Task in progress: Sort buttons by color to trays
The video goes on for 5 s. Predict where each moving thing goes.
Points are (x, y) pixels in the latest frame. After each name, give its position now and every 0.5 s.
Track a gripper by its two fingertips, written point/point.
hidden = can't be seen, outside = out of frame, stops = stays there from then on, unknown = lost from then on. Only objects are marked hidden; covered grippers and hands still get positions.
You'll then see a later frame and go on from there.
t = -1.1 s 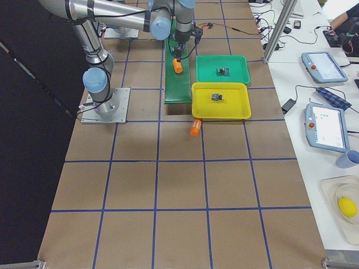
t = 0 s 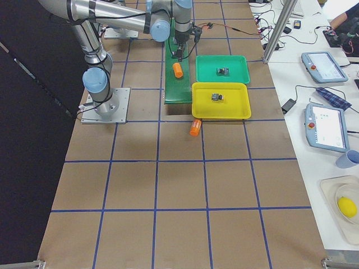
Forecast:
plain orange cylinder: (177, 70) (178, 72) (178, 75) (178, 77) (178, 79) (178, 81) (178, 84) (178, 86) (178, 88) (179, 90) (179, 93)
green push button: (177, 54) (177, 56) (177, 58) (178, 59) (184, 61) (200, 65) (215, 69) (221, 72) (221, 75) stops
robot's right gripper: (183, 51)/(180, 61) (184, 50)/(181, 61) (185, 49)/(182, 59) (181, 54)/(178, 64) (178, 60)/(176, 65) (194, 56)/(193, 61) (218, 64)/(217, 68) (220, 62)/(217, 71) (202, 55)/(199, 64) (183, 49)/(180, 60) (178, 51)/(176, 61)

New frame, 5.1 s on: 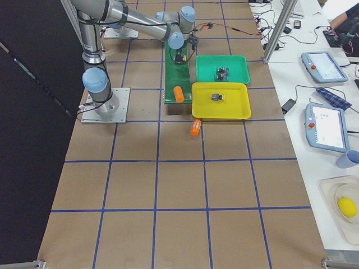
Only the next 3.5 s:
plain orange cylinder: (179, 94) (179, 97) (181, 107) (183, 113) (185, 116) (187, 119) stops
yellow push button: (180, 59) (182, 60) (189, 57) (200, 66) (213, 87) (225, 107) stops
robot's right gripper: (178, 54)/(176, 63) (179, 61)/(178, 65) (194, 58)/(193, 62) (217, 75)/(217, 79) (224, 88)/(223, 94) (214, 69)/(211, 81) (190, 49)/(188, 60) (181, 46)/(178, 57)

